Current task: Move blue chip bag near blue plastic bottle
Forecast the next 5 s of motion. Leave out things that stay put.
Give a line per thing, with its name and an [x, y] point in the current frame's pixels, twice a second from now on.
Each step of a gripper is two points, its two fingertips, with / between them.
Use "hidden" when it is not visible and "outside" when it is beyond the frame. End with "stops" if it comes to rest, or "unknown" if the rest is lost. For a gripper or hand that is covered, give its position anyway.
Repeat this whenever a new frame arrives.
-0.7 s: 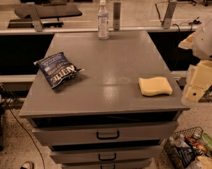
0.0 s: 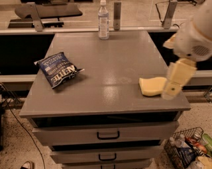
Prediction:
blue chip bag: [58, 70] [58, 70] [58, 70] [58, 70] [58, 70] [57, 69] [57, 69] [56, 68] [66, 61] [80, 54] [89, 51]
robot gripper: [167, 97]/[165, 87] [128, 84]/[126, 77] [111, 80]/[110, 73] [100, 79]/[99, 72] [79, 77]/[79, 69] [70, 77]/[70, 69] [61, 77]/[61, 68] [55, 75]/[56, 69] [64, 66]/[65, 62] [77, 57]/[77, 54] [85, 54]/[86, 51]

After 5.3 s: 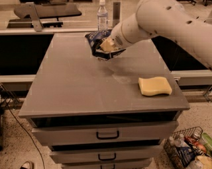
blue chip bag: [104, 45] [126, 37] [136, 33] [141, 32] [137, 33] [133, 33] [128, 33] [124, 33] [122, 33] [119, 37] [118, 38]
robot gripper: [100, 48]/[101, 45] [122, 39]/[122, 37] [133, 35]/[133, 33] [138, 34]/[138, 31] [134, 34]/[134, 32] [130, 35]/[130, 32] [125, 35]/[125, 33] [121, 36]/[121, 33] [119, 36]/[119, 34] [113, 39]/[113, 33] [113, 37]/[113, 30]

